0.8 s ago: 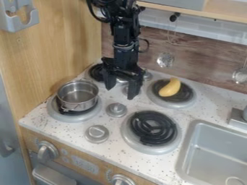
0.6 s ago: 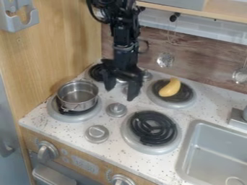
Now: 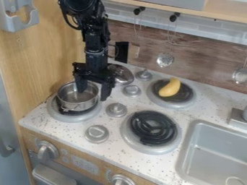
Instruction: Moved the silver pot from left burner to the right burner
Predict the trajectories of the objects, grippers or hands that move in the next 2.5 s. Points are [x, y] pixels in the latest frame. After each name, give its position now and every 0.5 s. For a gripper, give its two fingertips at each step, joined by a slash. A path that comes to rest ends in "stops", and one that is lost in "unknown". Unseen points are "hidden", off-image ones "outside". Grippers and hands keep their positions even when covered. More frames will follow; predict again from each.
silver pot: [78, 96] [78, 97] [77, 99] [99, 102] [137, 120] [142, 117]
black robot gripper: [81, 92]/[103, 100] [85, 102]/[104, 109] [91, 108]/[96, 112] [114, 111]/[119, 115] [150, 133]/[153, 138] [154, 134]/[158, 138]

